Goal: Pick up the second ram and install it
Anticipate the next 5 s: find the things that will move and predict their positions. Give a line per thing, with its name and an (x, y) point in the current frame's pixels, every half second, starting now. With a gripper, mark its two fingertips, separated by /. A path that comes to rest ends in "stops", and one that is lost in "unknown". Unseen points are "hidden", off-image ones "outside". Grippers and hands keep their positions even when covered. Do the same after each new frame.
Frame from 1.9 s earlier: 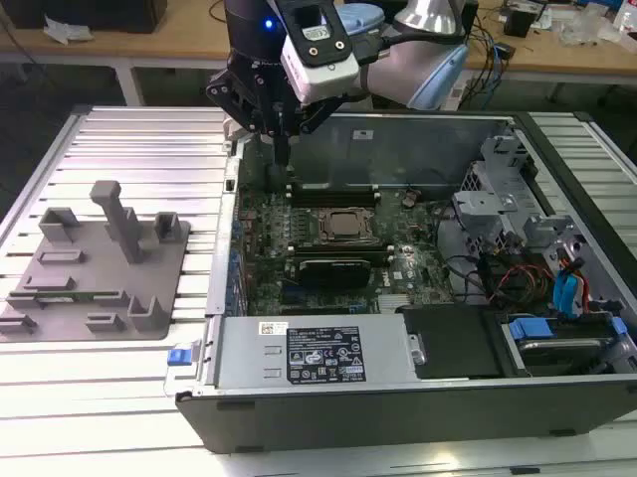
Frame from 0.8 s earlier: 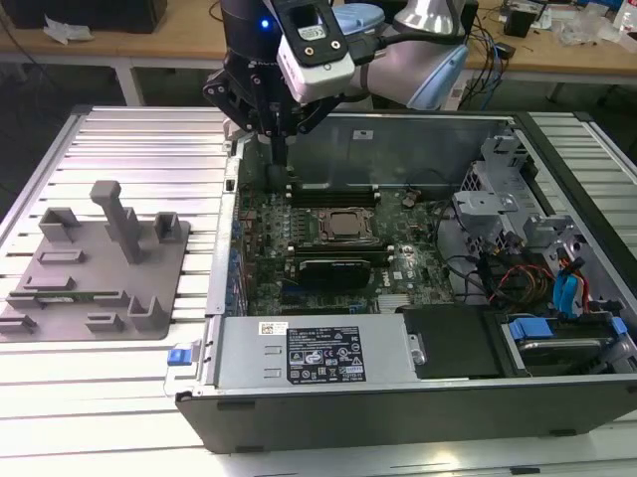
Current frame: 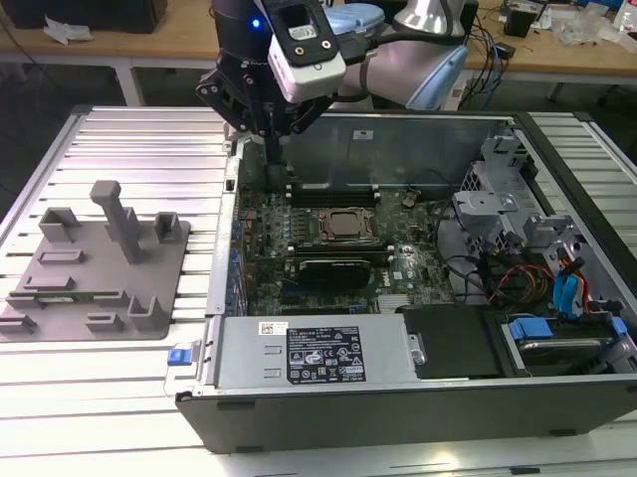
gripper: (268, 180)/(268, 180) (260, 180)/(260, 180) (252, 180)/(252, 180) (241, 181)/(241, 181) (232, 181)/(232, 181) (215, 182)/(215, 182) (199, 185)/(199, 185) (172, 188)/(172, 188) (143, 193)/(143, 193) (113, 200)/(113, 200) (95, 208)/(95, 208)

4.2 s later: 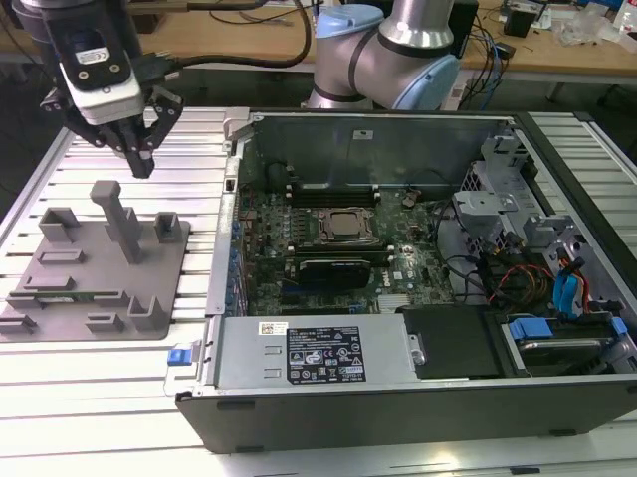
gripper: (134, 195)/(134, 195) (104, 203)/(104, 203) (91, 209)/(91, 209) (82, 215)/(82, 215) (76, 220)/(76, 220) (70, 227)/(70, 227) (66, 231)/(66, 231) (61, 235)/(61, 235) (55, 239)/(55, 239) (50, 244)/(50, 244) (46, 252)/(46, 252)

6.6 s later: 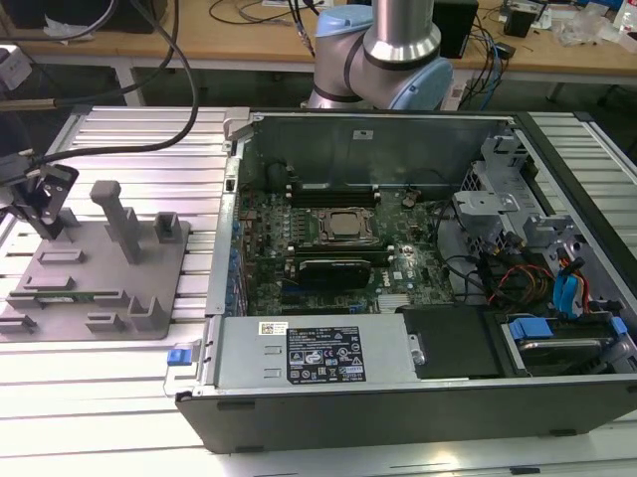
gripper: (44, 255)/(44, 255) (43, 255)/(43, 255) (42, 255)/(42, 255) (41, 255)/(41, 255) (39, 255)/(39, 255) (39, 256)/(39, 256) (37, 257)/(37, 257) (37, 258)/(37, 258) (37, 261)/(37, 261) (37, 264)/(37, 264) (36, 267)/(36, 267)

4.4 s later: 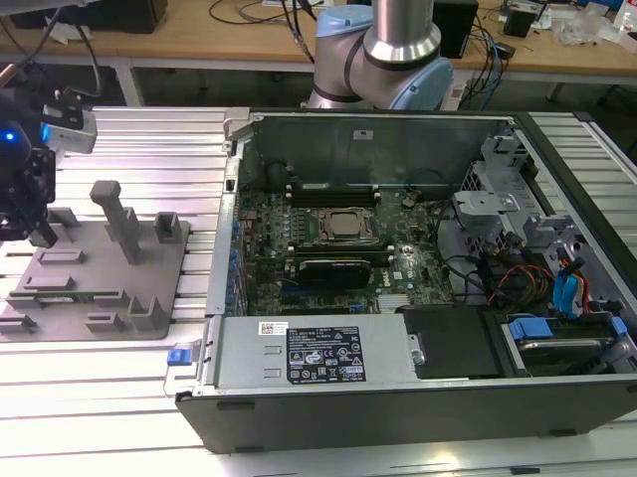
gripper: (37, 263)/(37, 263) (36, 266)/(36, 266) (36, 270)/(36, 270) (36, 271)/(36, 271) (35, 274)/(35, 274) (36, 278)/(36, 278) (36, 284)/(36, 284) (36, 292)/(36, 292) (37, 297)/(37, 297) (38, 301)/(38, 301) (38, 306)/(38, 306)

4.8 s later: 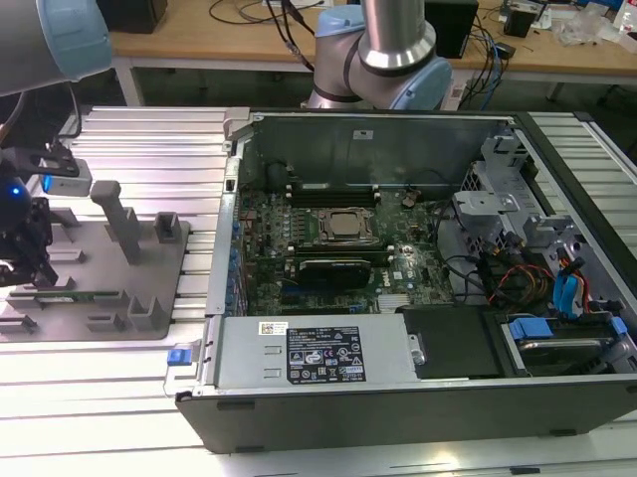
gripper: (38, 303)/(38, 303) (39, 307)/(39, 307) (41, 303)/(38, 311) (43, 299)/(36, 316) (47, 305)/(41, 322) (48, 307)/(42, 324) (47, 310)/(43, 321) (45, 315)/(45, 316) (45, 316)/(45, 316) (45, 316)/(45, 316) (42, 311)/(42, 311)

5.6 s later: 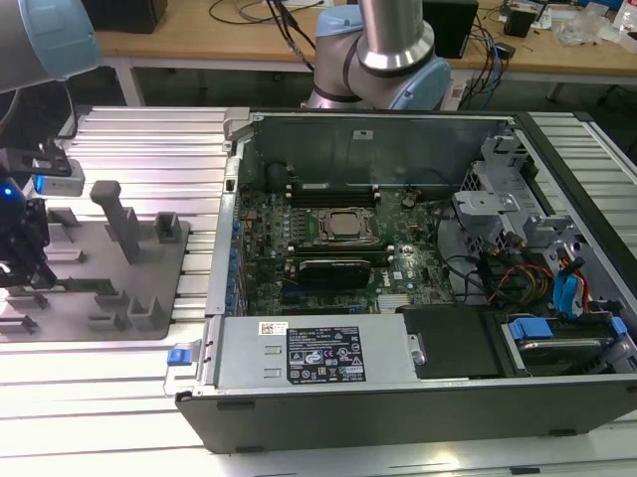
green RAM stick: (57, 286) (50, 277) (36, 257) (19, 233) (4, 209) (1, 193) (8, 185) (21, 183) (35, 180) (48, 178) (59, 176)
gripper: (36, 304)/(36, 304) (29, 295)/(29, 295) (16, 279)/(16, 279) outside outside outside outside outside outside (1, 196)/(1, 196) (49, 195)/(49, 195)

